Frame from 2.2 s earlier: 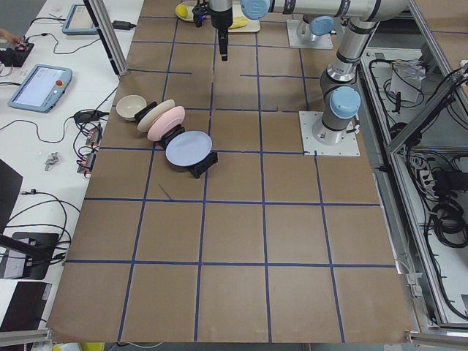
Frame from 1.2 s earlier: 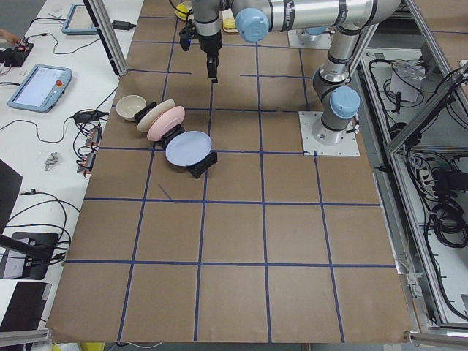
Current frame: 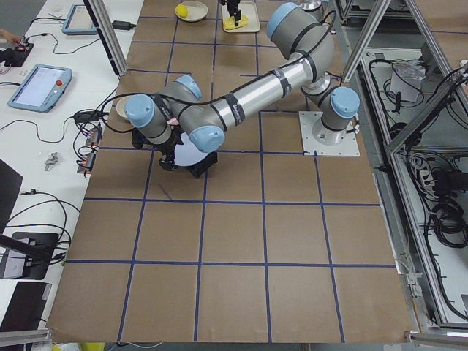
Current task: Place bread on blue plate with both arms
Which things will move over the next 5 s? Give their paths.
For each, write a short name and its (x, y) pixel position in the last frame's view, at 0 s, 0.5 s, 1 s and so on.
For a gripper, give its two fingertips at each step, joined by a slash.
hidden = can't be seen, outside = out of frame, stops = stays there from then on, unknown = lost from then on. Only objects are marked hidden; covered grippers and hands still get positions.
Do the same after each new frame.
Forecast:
blue plate: (189, 148) (189, 148) (189, 148) (189, 148) (189, 148) hidden hidden hidden (222, 69) (220, 68) (217, 68)
yellow bread: (235, 23) (234, 13) (231, 7) (226, 3) (222, 0) hidden hidden hidden hidden hidden hidden
left gripper: (169, 170)/(165, 165) (173, 179)/(173, 171) (175, 180)/(177, 172) (178, 176)/(179, 170) (180, 172)/(180, 166) (178, 159)/(179, 154) (176, 146)/(177, 143) (191, 116)/(191, 113) (207, 84)/(207, 81) (209, 74)/(210, 71) (206, 73)/(206, 70)
right gripper: (237, 25)/(235, 19) (234, 15)/(233, 10) outside outside outside outside outside outside outside outside outside

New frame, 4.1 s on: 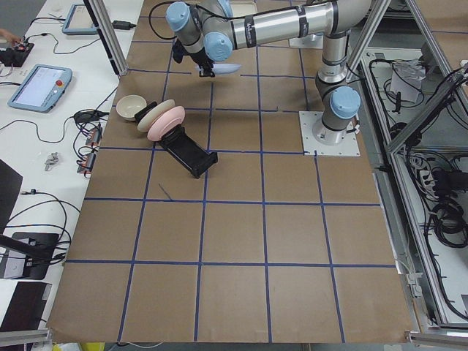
blue plate: (222, 69) (219, 68) (217, 68) (214, 67) stops
yellow bread: hidden hidden hidden (223, 0) hidden hidden hidden hidden (206, 62) stops
left gripper: (212, 75)/(212, 72) (208, 74)/(208, 71) (204, 73)/(205, 70) (201, 72)/(201, 69) (202, 74)/(201, 70) (204, 76)/(202, 71) (207, 73)/(204, 68) (210, 69)/(208, 65) (212, 66)/(211, 61) stops
right gripper: outside outside outside outside outside outside outside outside (202, 61)/(202, 55) (200, 43)/(199, 38) outside

